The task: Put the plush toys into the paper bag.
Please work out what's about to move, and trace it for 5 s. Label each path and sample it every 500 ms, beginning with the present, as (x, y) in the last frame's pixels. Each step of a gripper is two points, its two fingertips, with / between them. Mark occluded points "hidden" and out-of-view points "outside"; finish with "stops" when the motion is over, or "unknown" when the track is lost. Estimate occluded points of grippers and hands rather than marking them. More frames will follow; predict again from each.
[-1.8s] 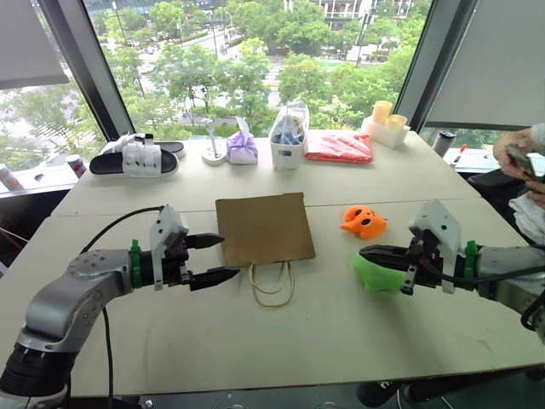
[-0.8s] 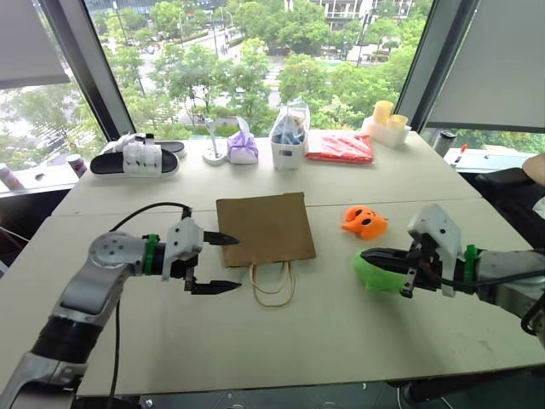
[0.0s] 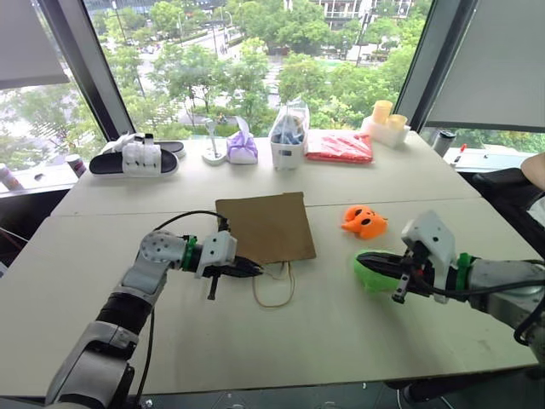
brown paper bag: (265, 230) (269, 229) (268, 223) (262, 212) (267, 220) (273, 225) (273, 224) (272, 222) (269, 222) (269, 224) (269, 226)
green plush toy: (380, 271) (377, 269) (375, 268) (375, 268) (375, 268) (375, 268) (375, 261) (344, 226) (280, 226) (263, 232) (260, 237)
left gripper: (262, 268)/(263, 273) (272, 237)/(273, 241) (268, 186)/(269, 188) (247, 127)/(248, 129) (265, 164)/(266, 166) (279, 191)/(280, 193) (275, 186)/(276, 189) (269, 175)/(270, 178) stops
right gripper: (356, 259)/(357, 256) (289, 256)/(290, 253) (256, 253)/(257, 250) (268, 250)/(270, 247) (280, 234)/(282, 231) (340, 254)/(342, 252) (360, 270)/(377, 254) (334, 236)/(345, 224) (275, 235)/(284, 223) (284, 230)/(299, 213) (311, 221)/(334, 199)

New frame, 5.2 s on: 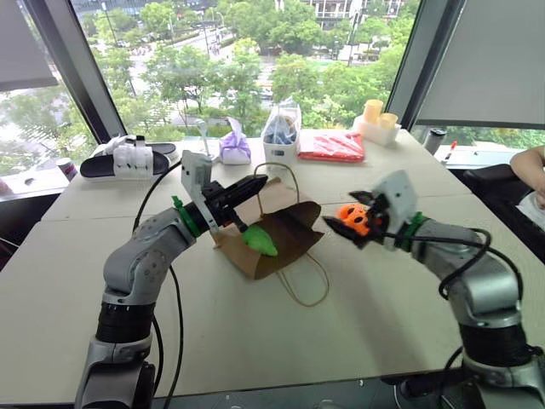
brown paper bag: (269, 228) (268, 228) (268, 228) (269, 228) (270, 228) (269, 228) (270, 228) (269, 228) (279, 220) (291, 215) (288, 226)
orange plush toy: (358, 221) (357, 218) (348, 217) (328, 222) (302, 227) (278, 222) (278, 225) (277, 225) (286, 216) (300, 202) hidden
left gripper: (267, 176)/(268, 178) (268, 176)/(268, 179) (268, 175)/(269, 177) (269, 173)/(269, 176) (271, 171)/(271, 174) (275, 172)/(275, 175) (275, 172)/(275, 175) (273, 170)/(274, 172) (273, 158)/(274, 160) (273, 155)/(274, 158) (263, 173)/(273, 180)
right gripper: (322, 217)/(347, 193) (333, 223)/(358, 206) (338, 224)/(351, 214) (324, 229)/(334, 219) (304, 234)/(312, 224) (266, 230)/(280, 217) (290, 233)/(318, 203) (318, 270)/(332, 254) (320, 232)/(322, 228) (321, 192)/(323, 189) (317, 197)/(330, 186)

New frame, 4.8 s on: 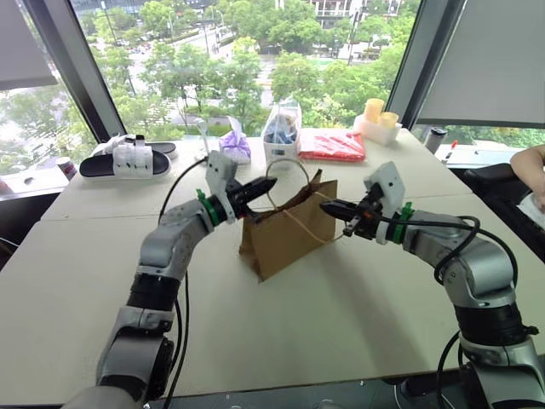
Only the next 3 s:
brown paper bag: (289, 227) (288, 224) (288, 224) (288, 224) (291, 224) (293, 223) (324, 216)
left gripper: (276, 178)/(277, 181) (244, 164)/(268, 178) (239, 197)/(259, 216) (242, 217)/(259, 240) (258, 220)/(271, 237) (272, 223)/(273, 226) (286, 211)/(287, 214)
right gripper: (319, 205)/(321, 203) (314, 184)/(342, 161) (323, 210)/(341, 198) (314, 225)/(322, 221) (292, 225)/(294, 222) (305, 226)/(307, 223) (410, 228)/(411, 226)

